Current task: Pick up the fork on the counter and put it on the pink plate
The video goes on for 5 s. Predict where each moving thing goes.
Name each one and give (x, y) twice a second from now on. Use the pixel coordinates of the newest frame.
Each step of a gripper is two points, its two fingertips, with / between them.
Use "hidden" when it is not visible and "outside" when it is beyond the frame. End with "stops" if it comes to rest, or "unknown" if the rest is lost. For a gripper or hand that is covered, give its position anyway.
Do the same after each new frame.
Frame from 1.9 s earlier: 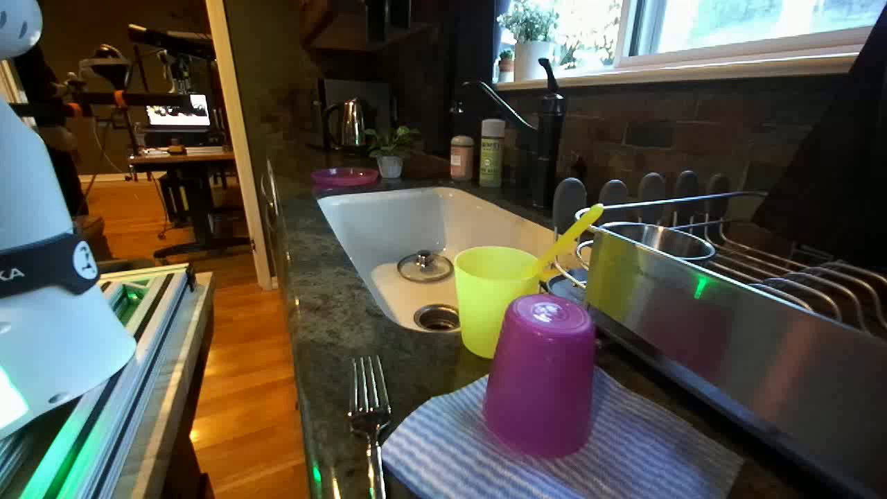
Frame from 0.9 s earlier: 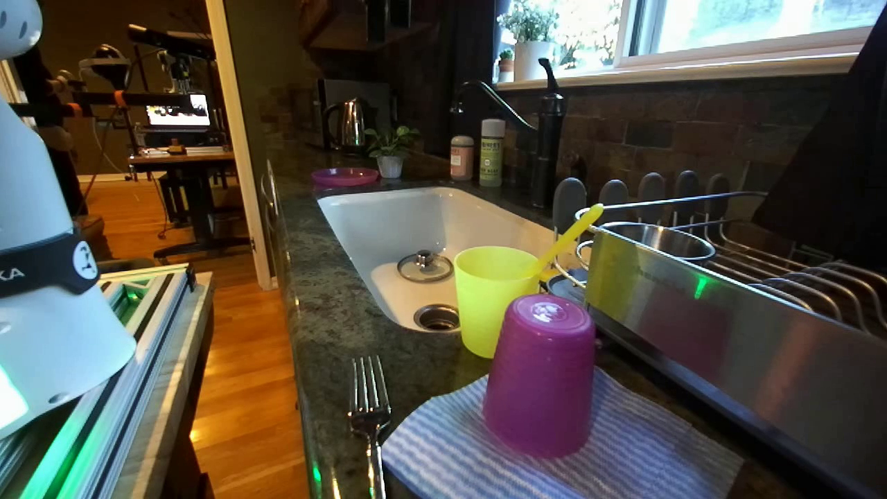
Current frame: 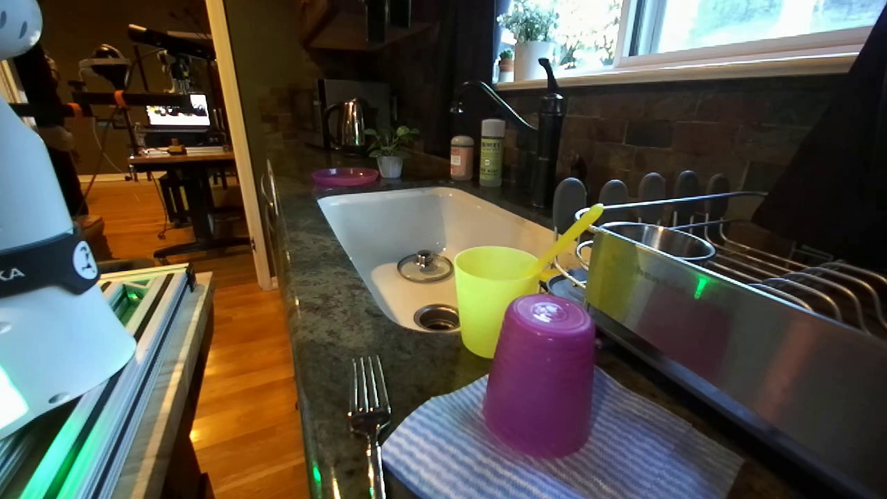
black two-finger gripper: (377, 40)/(399, 26) (377, 40)/(399, 26) (377, 40)/(399, 26) (377, 40)/(399, 26) (377, 40)/(399, 26) (371, 51)/(385, 40) (352, 61)/(366, 57) (231, 47)/(317, 63) (188, 55)/(321, 65) (150, 240)/(345, 182) (162, 354)/(377, 269)

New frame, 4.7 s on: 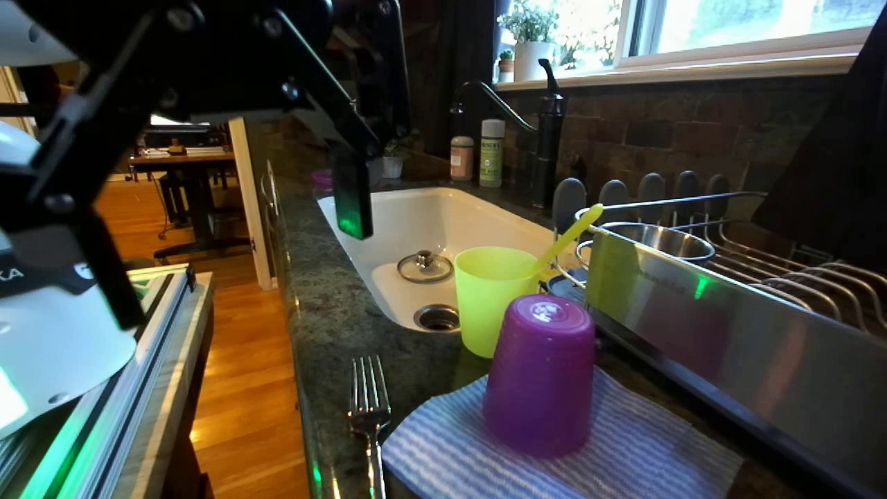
purple plastic cup: (541, 376) (541, 376) (541, 376) (541, 376) (545, 372) (556, 366) (561, 365) (553, 369) stops
blue and white striped cloth: (560, 444) (560, 444) (560, 444) (560, 444) (563, 441) (571, 436) stops
black two-finger gripper: (133, 326)/(356, 236) (188, 378)/(396, 299) (242, 430)/(435, 361) (302, 467)/(462, 416) (361, 451)/(464, 423) (371, 419)/(479, 397) (351, 407)/(502, 386) (349, 380)/(511, 368) (362, 360)/(521, 352) (353, 369)/(520, 368) (348, 384)/(504, 373)

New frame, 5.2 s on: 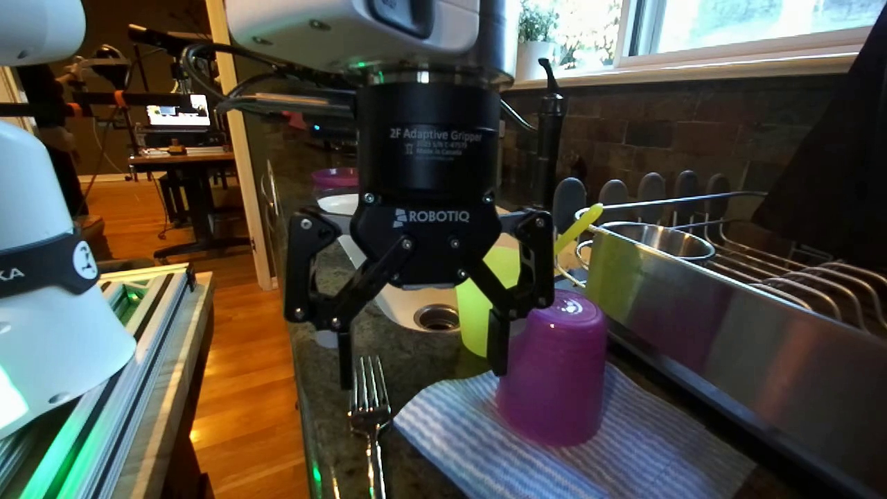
metal fork: (373, 441) (373, 441) (373, 441) (373, 441) (373, 441) (394, 442) (419, 437) (453, 387) (504, 294) (554, 201) (529, 139)
black two-finger gripper: (346, 390)/(498, 374) (274, 429)/(443, 415) (276, 475)/(456, 442) (301, 495)/(457, 464) (329, 498)/(441, 484) (377, 498)/(425, 495) (412, 487)/(430, 484) (440, 424)/(460, 420) (478, 317)/(496, 312) (515, 210)/(531, 205) (501, 144)/(513, 141)

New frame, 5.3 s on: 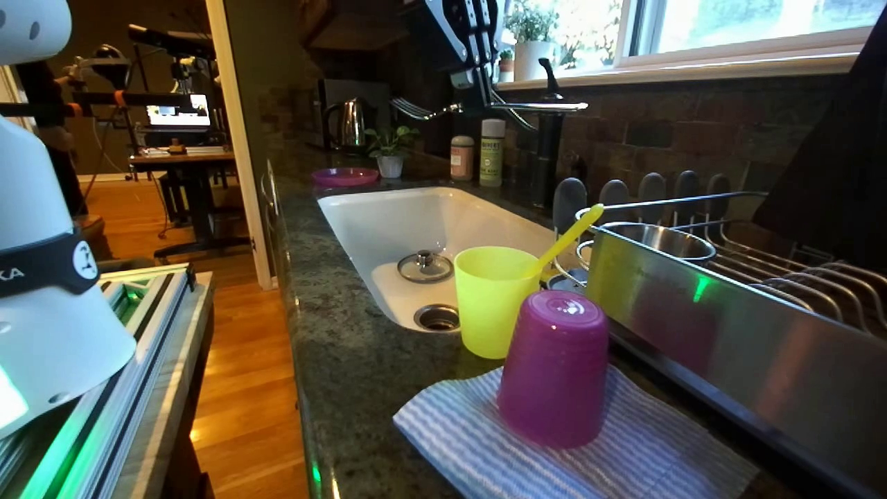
metal fork: (488, 108) (505, 100) (516, 114) (465, 125) (460, 123) (428, 132) (396, 141) (365, 150) (356, 150) (350, 150) (341, 155)
black two-finger gripper: (474, 114)/(484, 112) (492, 106)/(502, 104) (510, 119)/(518, 118) (457, 129)/(464, 129) (455, 128)/(462, 128) (422, 136)/(429, 136) (389, 144)/(396, 145) (358, 151)/(365, 152) (350, 151)/(357, 152) (344, 150)/(351, 151) (337, 155)/(344, 156)

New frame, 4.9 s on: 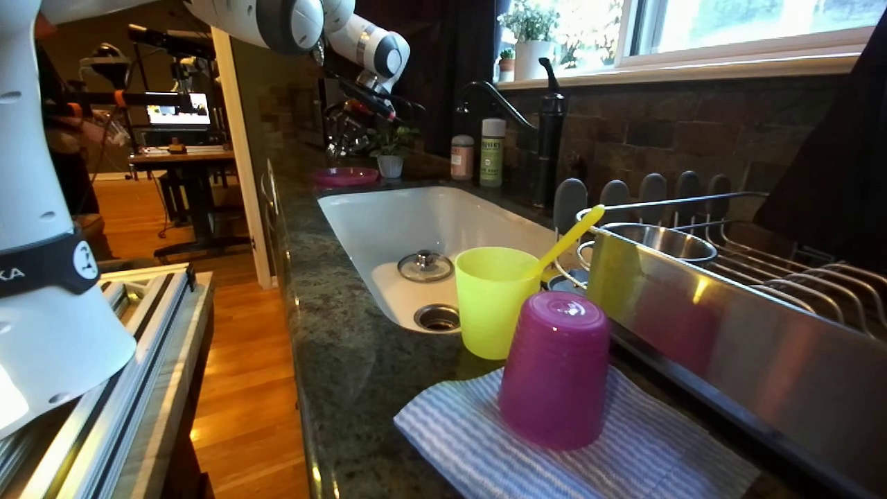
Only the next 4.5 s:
metal fork: (337, 150) (353, 169) (363, 171) (363, 172) (363, 173) (363, 173) (354, 172) (352, 172) stops
black two-finger gripper: (333, 150)/(340, 151) (349, 168)/(356, 169) (360, 171)/(367, 171) (363, 171)/(370, 171) (366, 172)/(373, 172) (365, 172)/(372, 172) (354, 169)/(361, 169) (349, 168)/(356, 168) (341, 171)/(351, 170) (333, 157)/(357, 158)

